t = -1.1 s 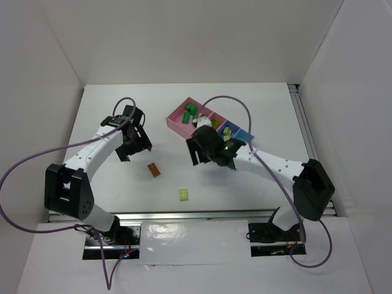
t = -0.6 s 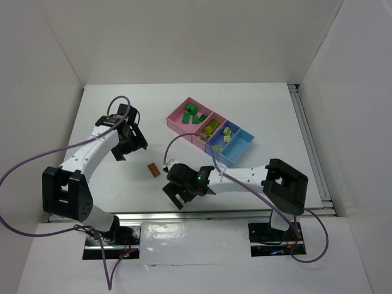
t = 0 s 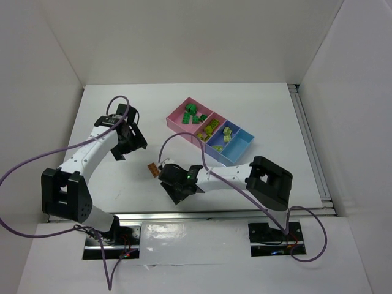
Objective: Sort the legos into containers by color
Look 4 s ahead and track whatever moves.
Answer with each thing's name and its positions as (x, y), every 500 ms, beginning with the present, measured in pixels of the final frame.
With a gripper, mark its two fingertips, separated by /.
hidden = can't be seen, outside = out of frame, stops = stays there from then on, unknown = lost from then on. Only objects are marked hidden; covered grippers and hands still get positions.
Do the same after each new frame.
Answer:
robot's left gripper: (125, 158)/(142, 149) (124, 158)/(141, 149) (124, 158)/(141, 149) (123, 158)/(140, 149) (103, 162)/(118, 148) (102, 167)/(117, 153) (104, 166)/(120, 153) (109, 165)/(125, 152) (113, 163)/(129, 151)
robot's right gripper: (175, 199)/(183, 193) (187, 177)/(194, 174) (218, 140)/(228, 139) (191, 143)/(206, 139) (156, 178)/(169, 166) (152, 171)/(158, 167) (177, 149)/(184, 147) (233, 144)/(240, 146) (235, 135)/(255, 142)

